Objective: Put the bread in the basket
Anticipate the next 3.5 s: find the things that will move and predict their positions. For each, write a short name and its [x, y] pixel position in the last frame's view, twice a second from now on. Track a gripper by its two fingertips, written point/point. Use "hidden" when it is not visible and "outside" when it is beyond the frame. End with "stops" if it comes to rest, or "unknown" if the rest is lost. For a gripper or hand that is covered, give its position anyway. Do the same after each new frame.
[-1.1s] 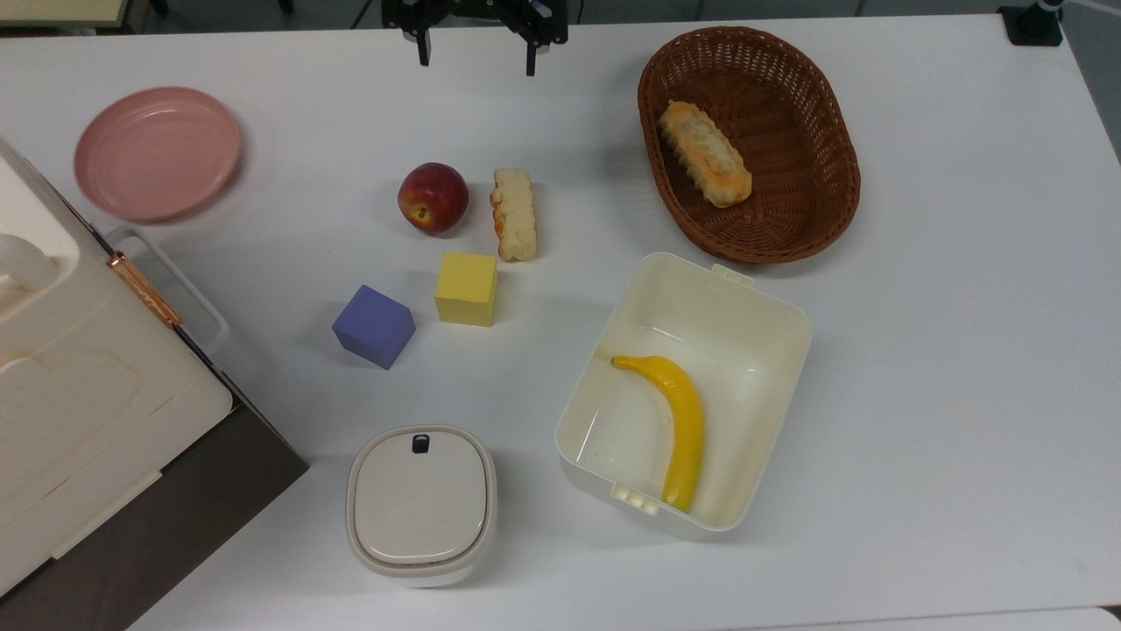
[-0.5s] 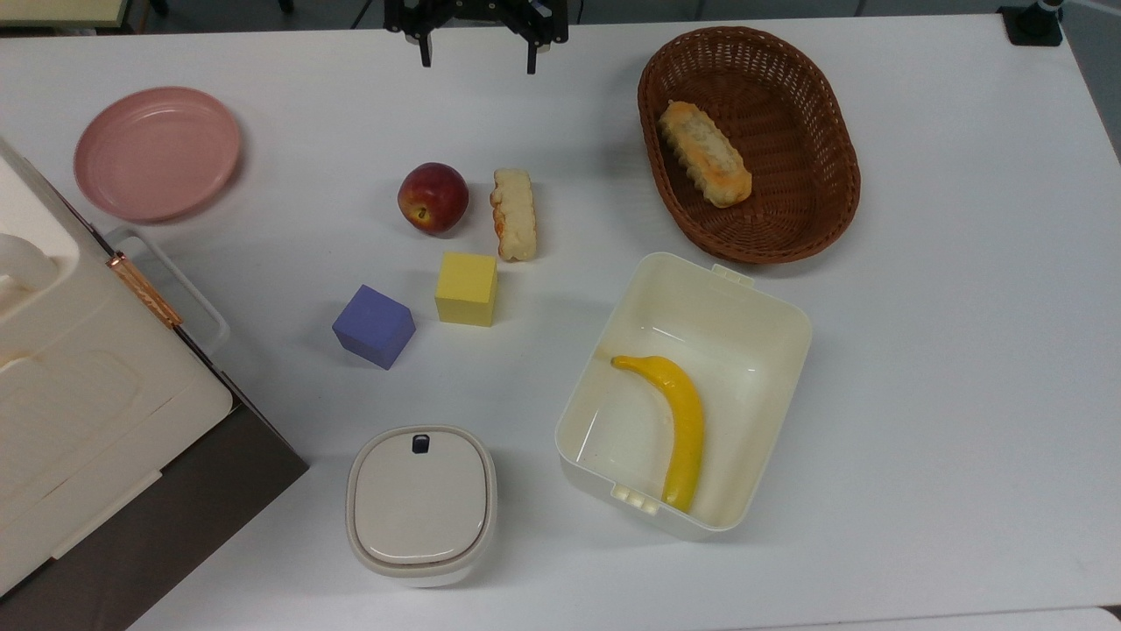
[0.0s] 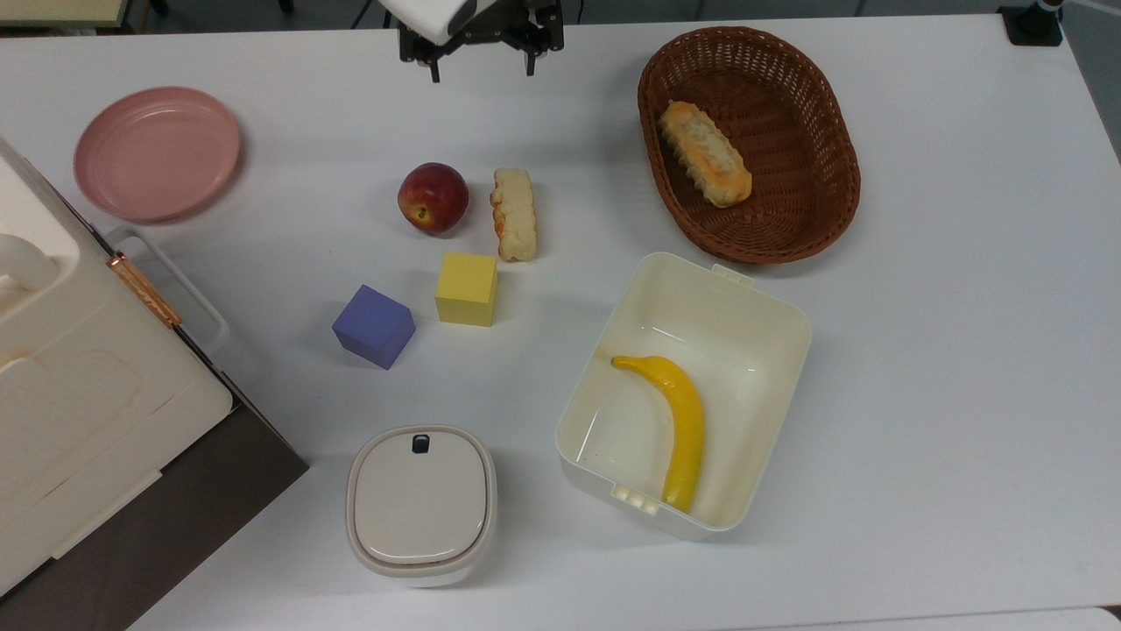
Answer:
short bread with browned top: [513, 214] [513, 214] [517, 213] [549, 201] [639, 154] [751, 139] [786, 171] [788, 172]
gripper: [440, 74]/[525, 68] [455, 154]/[531, 145] [500, 226]/[564, 217] [524, 218]/[543, 215] [637, 168]/[660, 164] [730, 121]/[782, 113] [593, 138]/[679, 141] [393, 40]/[490, 46]

